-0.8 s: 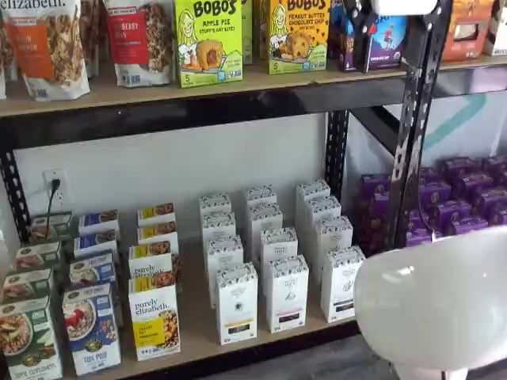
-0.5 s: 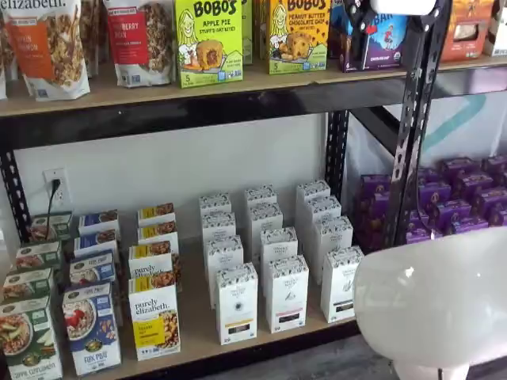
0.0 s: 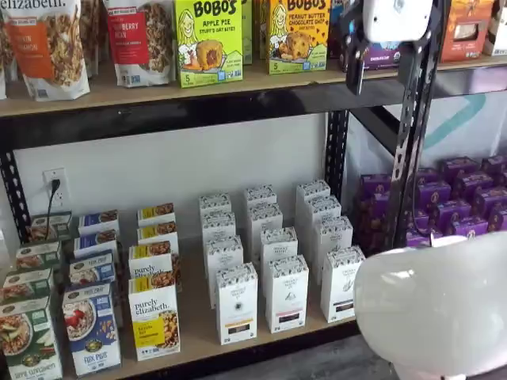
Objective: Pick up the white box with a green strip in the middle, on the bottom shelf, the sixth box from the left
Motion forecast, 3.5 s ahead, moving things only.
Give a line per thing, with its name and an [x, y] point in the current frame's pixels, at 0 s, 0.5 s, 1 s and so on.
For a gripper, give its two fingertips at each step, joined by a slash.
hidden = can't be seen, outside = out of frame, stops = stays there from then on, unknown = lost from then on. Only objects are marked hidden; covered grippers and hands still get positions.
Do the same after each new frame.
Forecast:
robot gripper with black fingers: [355, 94]/[410, 93] [349, 140]/[400, 138] [343, 185]/[391, 183] [337, 230]/[381, 228] [332, 261]/[372, 263] [328, 286]/[365, 291] stops

